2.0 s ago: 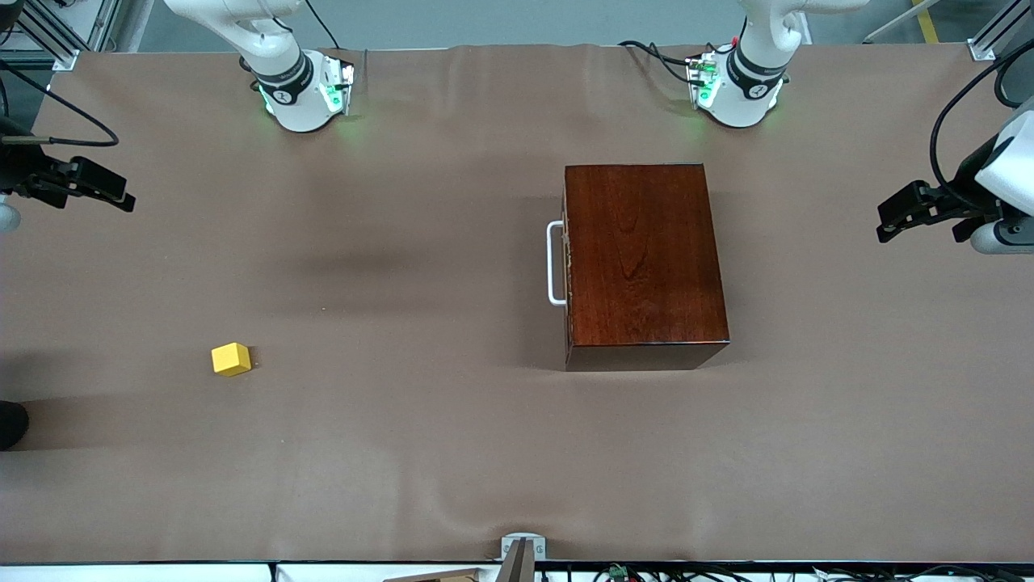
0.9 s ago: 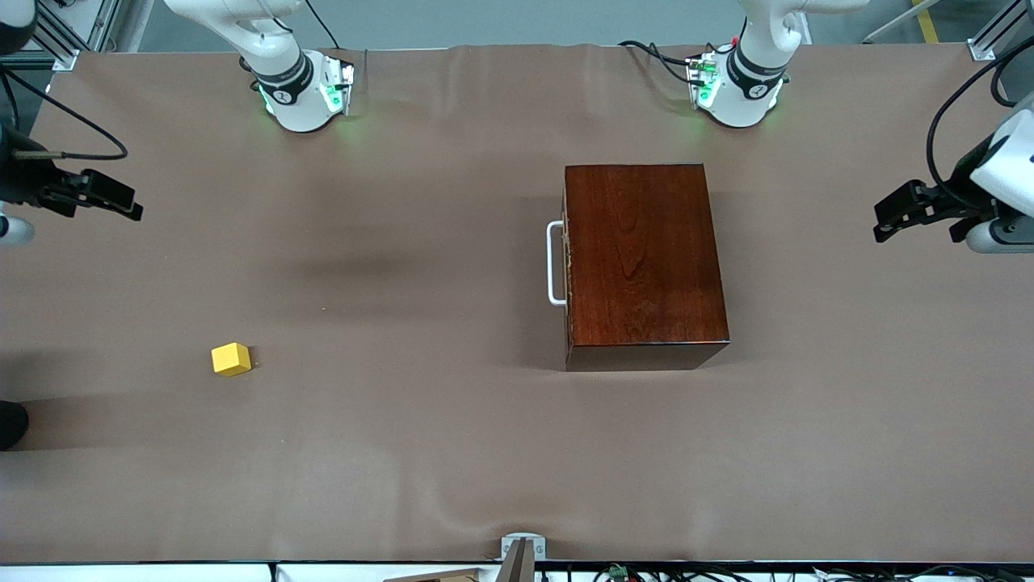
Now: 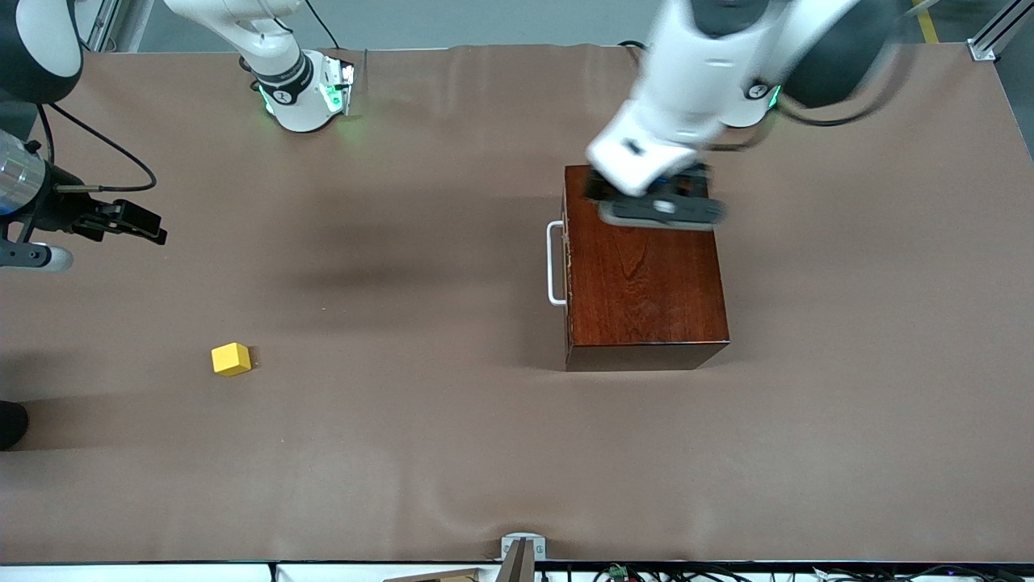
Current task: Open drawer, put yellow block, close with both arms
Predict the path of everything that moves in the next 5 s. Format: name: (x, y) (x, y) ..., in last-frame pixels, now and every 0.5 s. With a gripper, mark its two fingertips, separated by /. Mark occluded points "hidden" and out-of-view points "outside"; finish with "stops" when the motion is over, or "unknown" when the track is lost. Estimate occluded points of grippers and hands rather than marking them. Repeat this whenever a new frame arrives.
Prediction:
wooden drawer with white handle: (628, 265) (628, 265) (628, 265) (628, 265) (628, 265) (626, 265) (620, 265) (602, 265) (584, 265) (566, 265) (554, 265)
robot's left gripper: (603, 210)/(665, 214) (511, 207)/(567, 208) (494, 227)/(543, 225) (510, 246)/(556, 247) (514, 250)/(558, 251) (510, 257)/(553, 258) (504, 265)/(548, 264) (475, 266)/(519, 266) (460, 262)/(504, 264) (443, 260)/(488, 264) (427, 256)/(472, 261)
robot's right gripper: (105, 236)/(162, 238) (100, 238)/(157, 242) (78, 238)/(135, 244) (37, 242)/(92, 254) (10, 250)/(63, 265) (17, 251)/(69, 266) (0, 249)/(56, 256) (33, 258)/(87, 261) (97, 312)/(149, 300) (143, 347)/(190, 332) (161, 356)/(206, 341)

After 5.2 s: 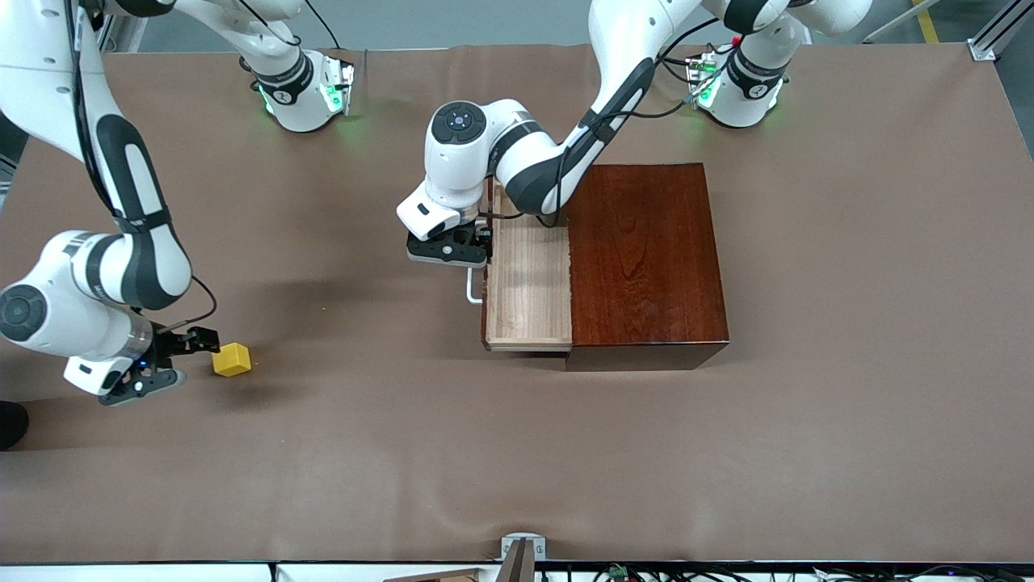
yellow block: (231, 359) (231, 359) (229, 363) (227, 368) (233, 372) (276, 366) (364, 330) (469, 273) (502, 268) (524, 270) (527, 270)
robot's left gripper: (426, 256)/(471, 261) (427, 245)/(477, 248) (535, 246)/(593, 237) (711, 238)/(775, 226) (830, 253)/(894, 243) (834, 246)/(901, 243) (839, 246)/(906, 245) stops
robot's right gripper: (169, 363)/(213, 348) (190, 366)/(232, 351) (208, 362)/(249, 347) (214, 368)/(238, 359) (208, 378)/(234, 368) (254, 378)/(279, 358) (343, 350)/(357, 322) (469, 287)/(471, 259) (503, 276)/(504, 249) (521, 279)/(522, 253) (530, 284)/(532, 253)

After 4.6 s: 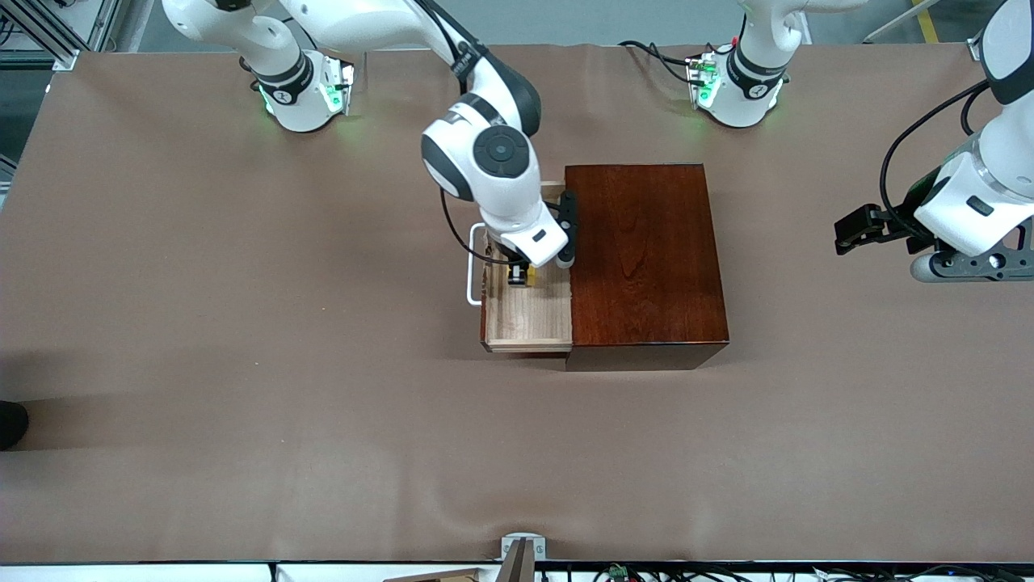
wooden drawer with white handle: (549, 265) (549, 265) (549, 265) (549, 265) (549, 265) (549, 265) (549, 265) (550, 265) (557, 265) (573, 265) (596, 265)
robot's left gripper: (841, 249)/(908, 248) (842, 250)/(908, 249) (841, 252)/(908, 250) (793, 252)/(860, 257) (731, 251)/(794, 263) (556, 172)/(602, 205) (467, 175)/(483, 221) (461, 228)/(461, 270) (478, 241)/(477, 284) (511, 244)/(512, 287) (558, 245)/(561, 289)
robot's right gripper: (522, 280)/(523, 254) (530, 285)/(532, 251) (524, 278)/(528, 234) (445, 286)/(463, 240) (277, 322)/(321, 280) (111, 318)/(173, 286) (92, 304)/(156, 285) (98, 235)/(162, 231) (77, 197)/(141, 199) stops

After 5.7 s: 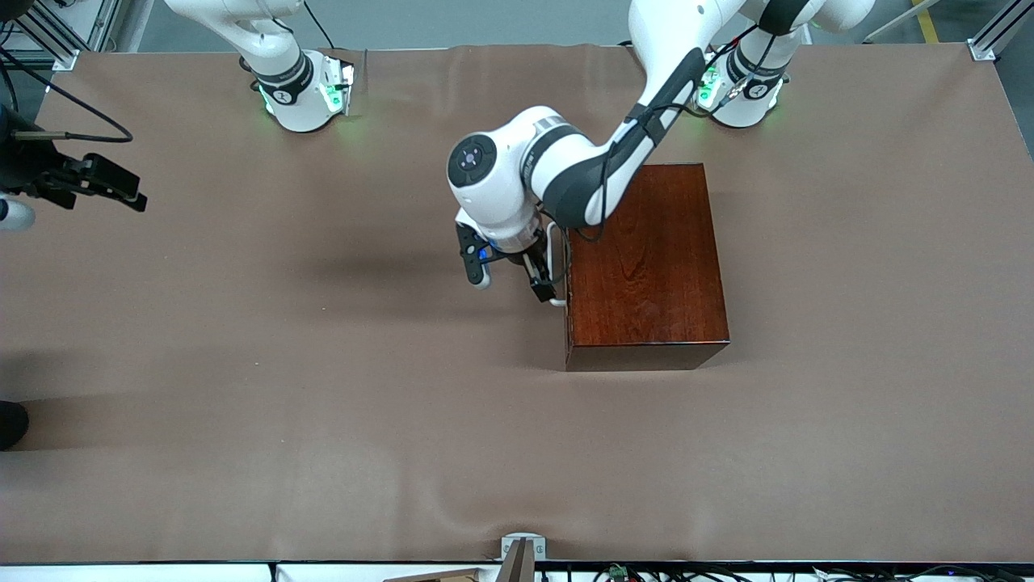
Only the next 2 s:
robot's left gripper: (536, 252)/(550, 292) (535, 235)/(585, 253) (703, 262)/(771, 254) (842, 253)/(908, 238) (874, 233)/(940, 228)
robot's right gripper: (77, 203)/(143, 206) (74, 218)/(141, 219) (85, 228)/(154, 226) stops

